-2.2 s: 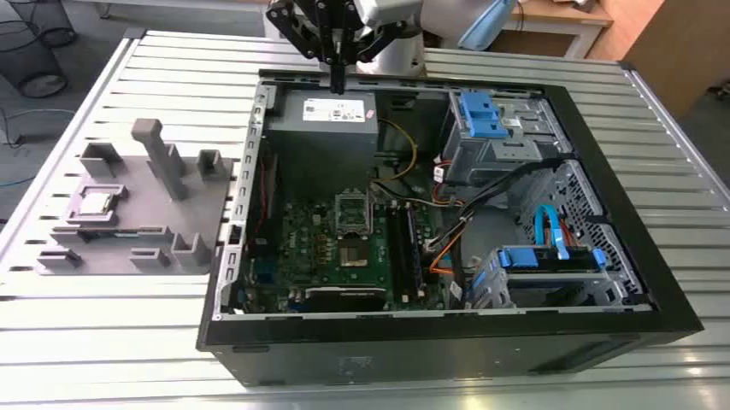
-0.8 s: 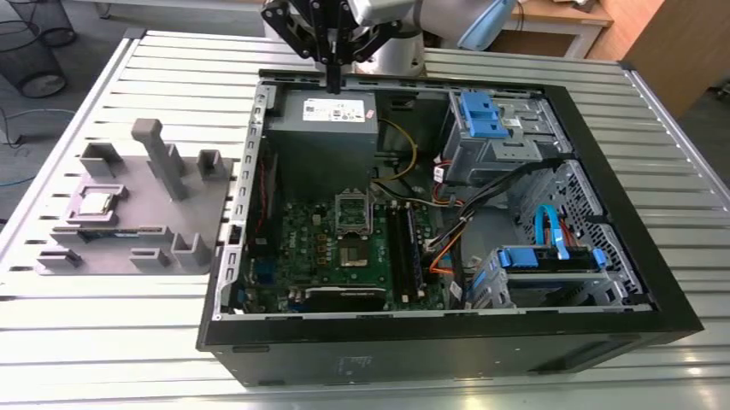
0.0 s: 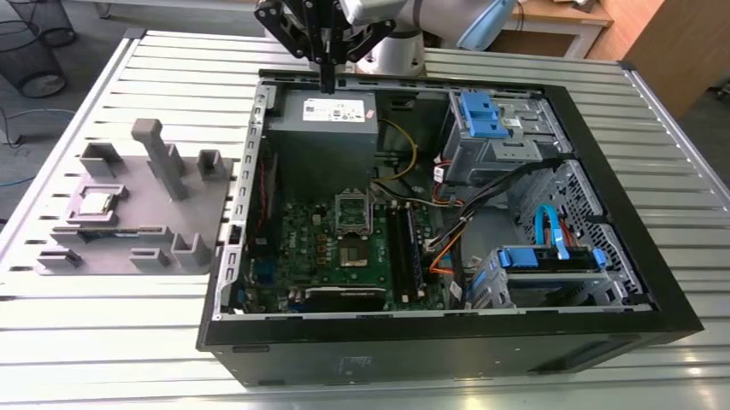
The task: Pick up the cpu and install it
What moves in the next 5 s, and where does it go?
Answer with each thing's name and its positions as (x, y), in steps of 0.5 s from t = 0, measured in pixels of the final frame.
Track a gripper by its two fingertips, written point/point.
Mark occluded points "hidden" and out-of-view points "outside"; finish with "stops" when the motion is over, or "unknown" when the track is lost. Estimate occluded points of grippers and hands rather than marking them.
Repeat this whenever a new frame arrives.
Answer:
gripper: (330, 90)/(329, 90) (325, 90)/(325, 90) (320, 90)/(320, 90) (319, 90)/(318, 90) (319, 90)/(318, 90) (317, 90)/(316, 90) (311, 90)/(311, 90) (306, 90)/(306, 90) stops

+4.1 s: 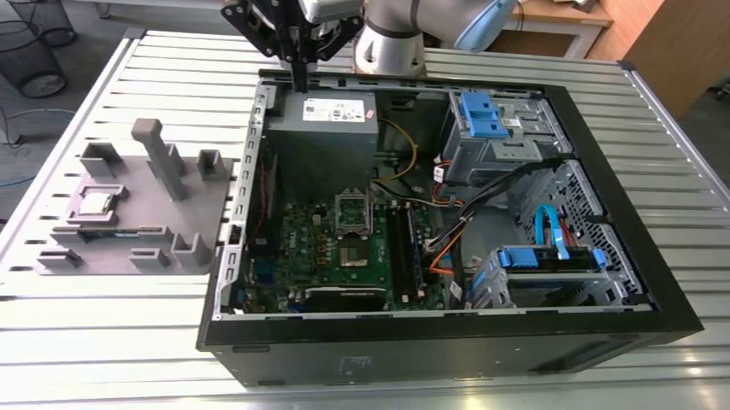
gripper: (304, 90)/(303, 90) (303, 90)/(302, 90) (303, 90)/(302, 90) (300, 90)/(300, 90) (294, 90)/(294, 90) (287, 90)/(287, 90) (279, 91)/(278, 91) (271, 91)/(270, 91) (264, 91)/(263, 91) (258, 92)/(257, 92) (254, 92)/(253, 92)

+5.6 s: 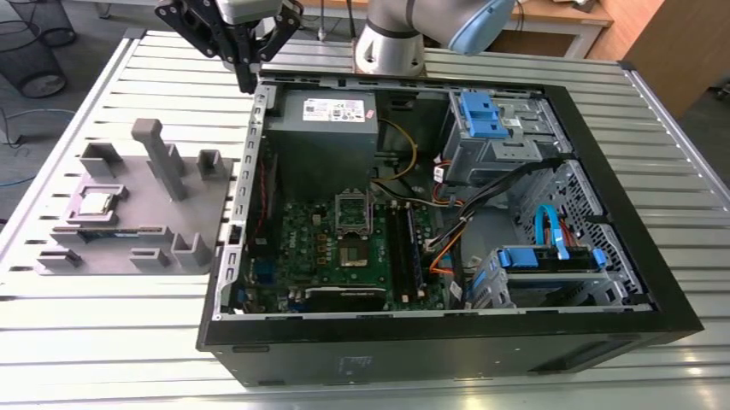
gripper: (252, 92)/(251, 92) (252, 92)/(251, 92) (251, 92)/(250, 92) (248, 92)/(248, 92) (245, 92)/(245, 92) (242, 92)/(241, 92) (240, 92)/(239, 92) (238, 92)/(237, 92) (238, 92)/(237, 92) (236, 92)/(235, 92) (229, 92)/(229, 92)

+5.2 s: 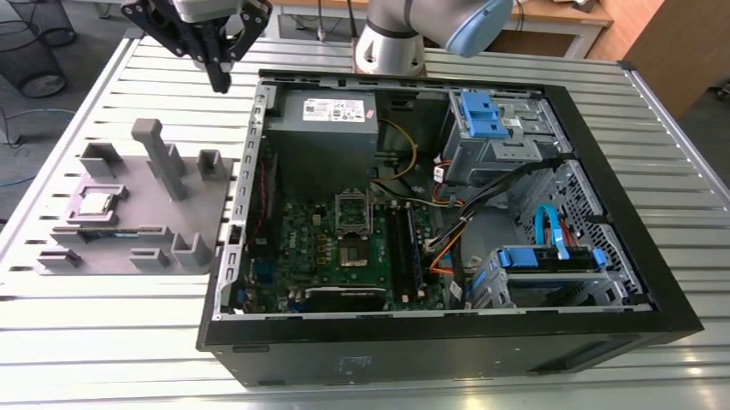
gripper: (225, 92)/(225, 92) (213, 92)/(212, 92) (200, 92)/(200, 92) (188, 93)/(188, 93) (179, 93)/(179, 93) (170, 94)/(169, 94) (160, 94)/(159, 94) (153, 95)/(152, 95) stops

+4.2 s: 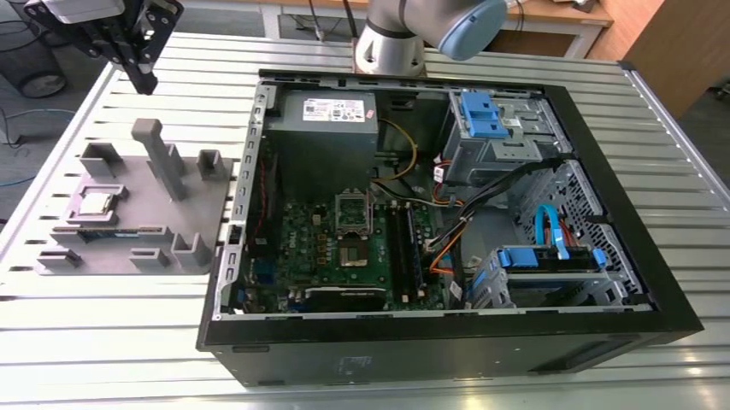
gripper: (152, 95)/(151, 95) (151, 95)/(151, 95) (147, 95)/(147, 95) (141, 95)/(140, 95) (133, 95)/(132, 95) (122, 95)/(122, 95) (111, 95)/(111, 95) (99, 96)/(98, 96) (88, 97)/(87, 97) (80, 97)/(80, 97) (74, 98)/(74, 98)

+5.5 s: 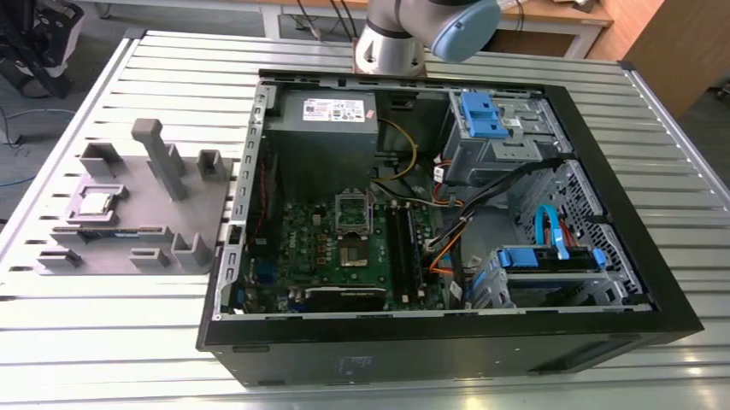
gripper: (69, 101)/(68, 101) (63, 104)/(62, 104) (59, 107)/(59, 107) (59, 108)/(59, 107) (59, 108)/(59, 108) (58, 110)/(57, 110) (57, 115)/(57, 115) (60, 120)/(59, 120) (63, 127)/(62, 127) (65, 132)/(65, 132) (68, 136)/(68, 136)

